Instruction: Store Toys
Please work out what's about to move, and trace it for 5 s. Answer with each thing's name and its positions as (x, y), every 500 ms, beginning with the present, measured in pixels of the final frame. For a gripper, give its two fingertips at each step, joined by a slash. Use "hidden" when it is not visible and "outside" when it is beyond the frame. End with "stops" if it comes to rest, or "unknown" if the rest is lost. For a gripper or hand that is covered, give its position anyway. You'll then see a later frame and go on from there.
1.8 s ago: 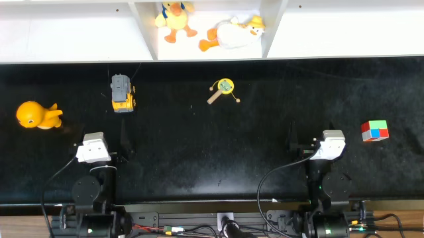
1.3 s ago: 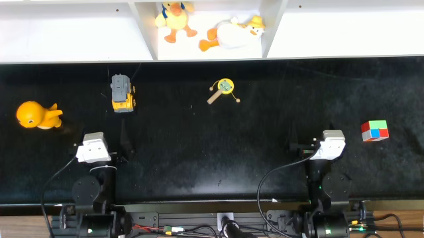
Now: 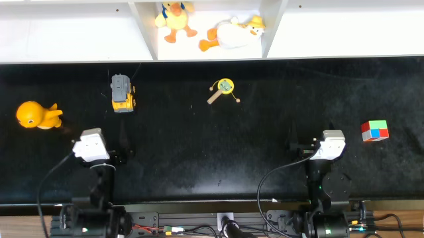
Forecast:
orange rubber dinosaur toy: (39, 115) (39, 115) (39, 115) (39, 115) (39, 115) (40, 110) (43, 102) (43, 90) (46, 70) (46, 53) (45, 44)
robot's left gripper: (87, 128)/(121, 122) (63, 120)/(102, 118) (20, 136)/(59, 125) (9, 124)/(45, 117) (10, 116)/(45, 111) (20, 110)/(46, 106) (32, 107)/(39, 106) (36, 87)/(45, 85) (35, 69)/(44, 65) (34, 54)/(44, 51) (32, 40)/(41, 36)

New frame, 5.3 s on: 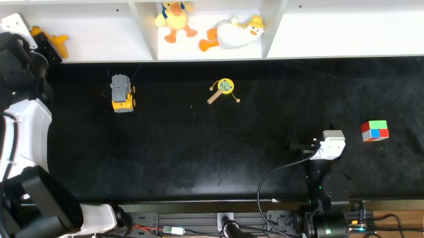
robot's left gripper: (34, 38)/(43, 34) (33, 34)/(43, 30) (29, 29)/(44, 24) (19, 31)/(53, 19) (23, 43)/(58, 32) (60, 95)/(95, 87) (101, 110)/(132, 106) (105, 102)/(135, 100) (106, 97)/(136, 97) (114, 96)/(132, 96) (114, 96)/(132, 96)

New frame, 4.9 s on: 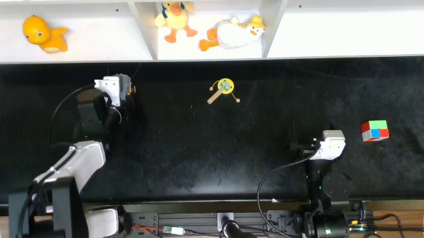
yellow and grey toy truck: (123, 93) (114, 85) (110, 58) (113, 34) stops
robot's left gripper: (115, 95)/(133, 95) (104, 88)/(125, 88) (101, 61)/(121, 62) (103, 38)/(123, 38) (100, 40)/(131, 41) (85, 73)/(121, 74) (113, 113)/(148, 121) (107, 120)/(143, 126) stops
robot's right gripper: (293, 123)/(330, 122) (293, 123)/(330, 122) (293, 123)/(330, 122) (293, 123)/(330, 122) (293, 123)/(330, 122) (293, 123)/(330, 122) (293, 123)/(330, 122) (293, 123)/(330, 122) (293, 123)/(330, 122) (294, 124)/(330, 124) (264, 131)/(301, 130)

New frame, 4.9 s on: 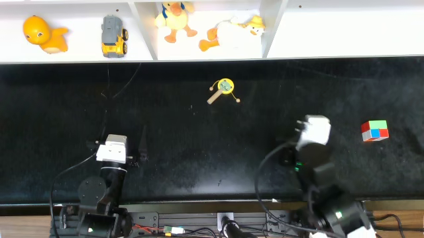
yellow rattle drum with wooden handle: (223, 91) (223, 91) (223, 91) (223, 91) (223, 91) (223, 91) hidden (233, 98) (278, 118) hidden (301, 63)
robot's right gripper: (275, 131)/(311, 130) (232, 129)/(267, 135) (210, 105)/(241, 116) (201, 87)/(229, 101) (201, 92)/(228, 106) (207, 94)/(222, 102) (215, 100)/(219, 102) (227, 110)/(231, 112) (273, 134)/(277, 136) (309, 121)/(313, 122) (302, 86)/(306, 86)

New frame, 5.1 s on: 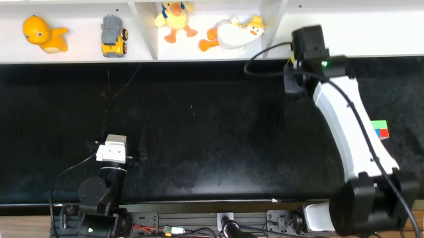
yellow rattle drum with wooden handle: (301, 63) (300, 42) (295, 30) stops
robot's right gripper: (302, 78)/(307, 77) (306, 57)/(310, 56) (296, 44)/(299, 43) (291, 45)/(304, 43) (293, 66)/(326, 64) (304, 106)/(340, 104) (297, 95)/(332, 94) (308, 95)/(344, 96) (376, 150)/(416, 151) (403, 172)/outside (374, 142)/(407, 134)

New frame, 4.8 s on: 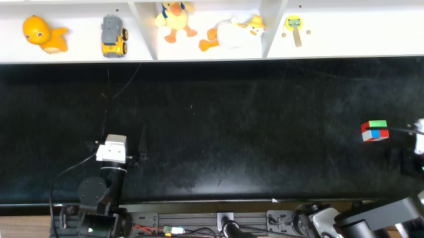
multicoloured puzzle cube: (375, 131) (375, 131) (374, 131) (371, 131) (379, 122) (389, 87) (382, 51) (370, 39) (366, 39) stops
robot's right gripper: (386, 152)/(423, 146) (368, 136)/(400, 129) (363, 140)/(395, 135) (362, 133)/(380, 130) (365, 129)/(381, 128) (388, 84)/(407, 80) (371, 51)/(388, 47) (360, 40)/(377, 36) (355, 46)/(387, 40) (344, 79)/(379, 73) (300, 83)/(336, 77)

